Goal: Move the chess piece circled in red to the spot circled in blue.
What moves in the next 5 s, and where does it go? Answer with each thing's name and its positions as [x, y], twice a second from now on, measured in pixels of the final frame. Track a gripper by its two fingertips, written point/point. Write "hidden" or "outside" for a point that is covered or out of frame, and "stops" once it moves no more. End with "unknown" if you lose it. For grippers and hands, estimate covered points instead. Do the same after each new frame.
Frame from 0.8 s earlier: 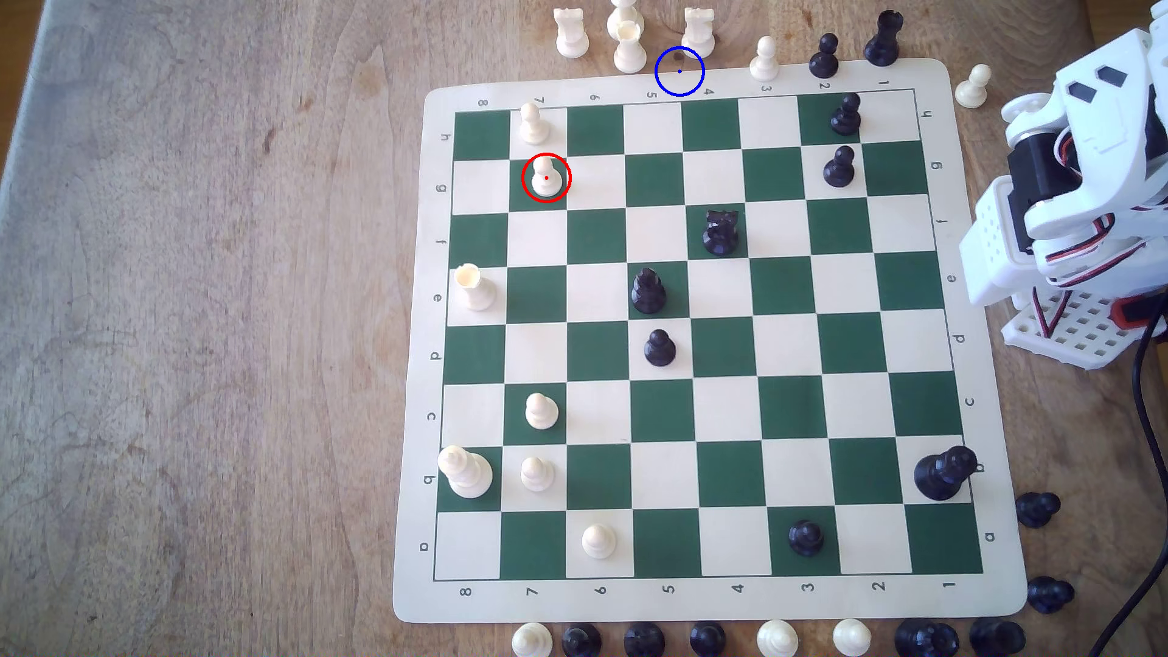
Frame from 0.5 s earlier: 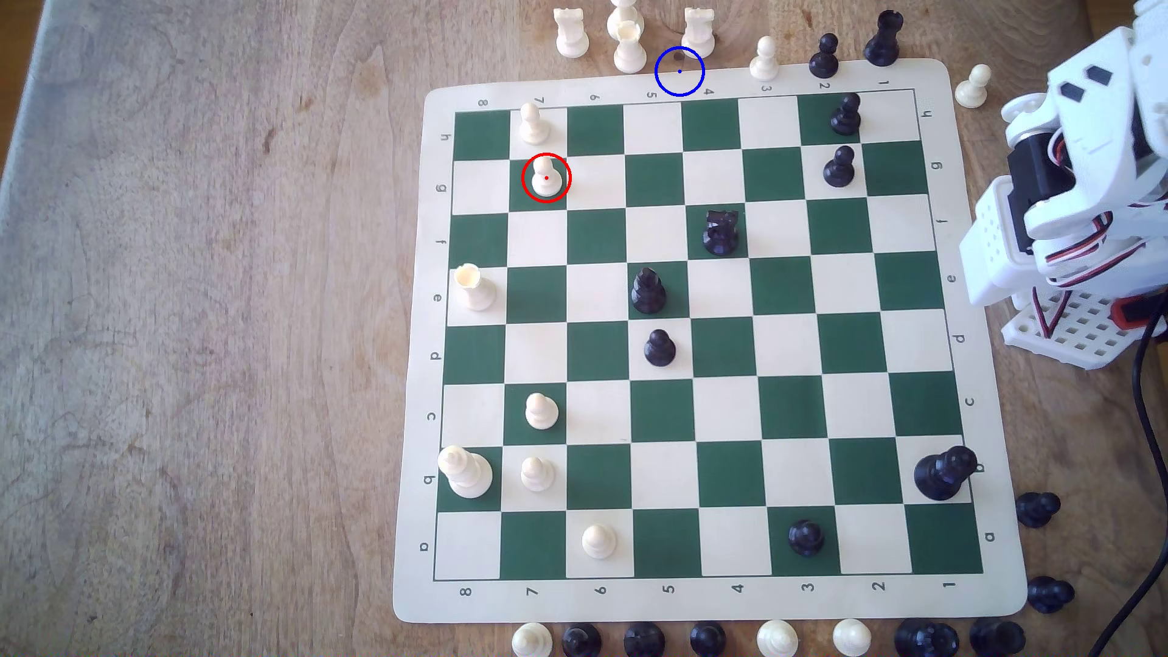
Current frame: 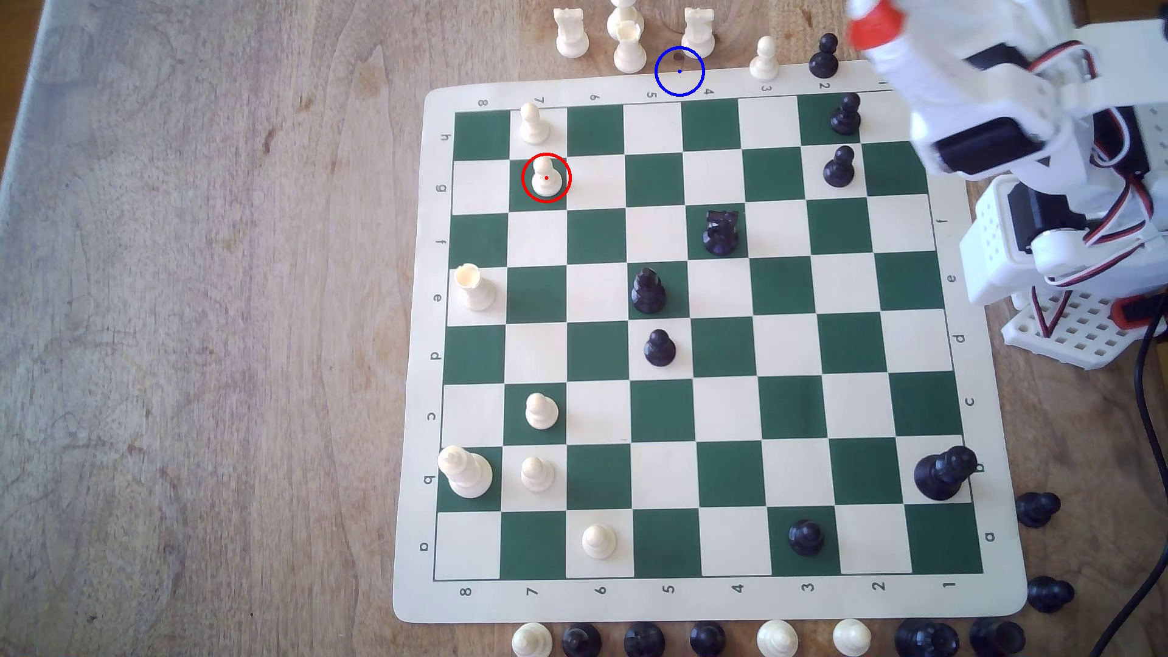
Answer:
white pawn: [546, 177] [546, 177] [546, 177] [546, 177] [546, 177] [546, 177] [546, 177] [546, 177] [582, 137] [617, 98] [653, 58]
gripper: [814, 35]/[814, 35] [652, 133]/[652, 133] [612, 175]/[614, 167] [566, 172]/[573, 153] [546, 174]/[556, 149] [541, 190]/[551, 166] [528, 190]/[538, 167] [529, 190]/[533, 177] [523, 182]/[527, 172] [568, 76]/[574, 67] [634, 60]/[640, 51]

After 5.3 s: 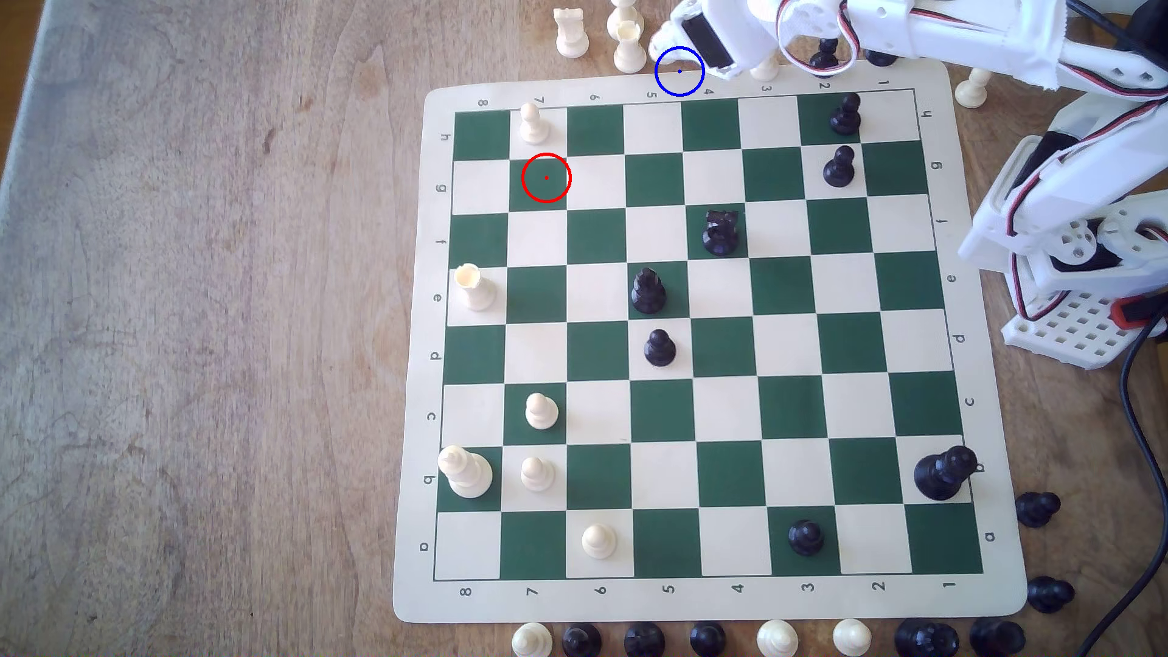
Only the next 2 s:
white pawn: [664, 44] [677, 57] [679, 71] stops
gripper: [649, 45]/[655, 36] [659, 53]/[665, 45] [657, 71]/[662, 63] [661, 63]/[667, 55] [661, 64]/[674, 45]

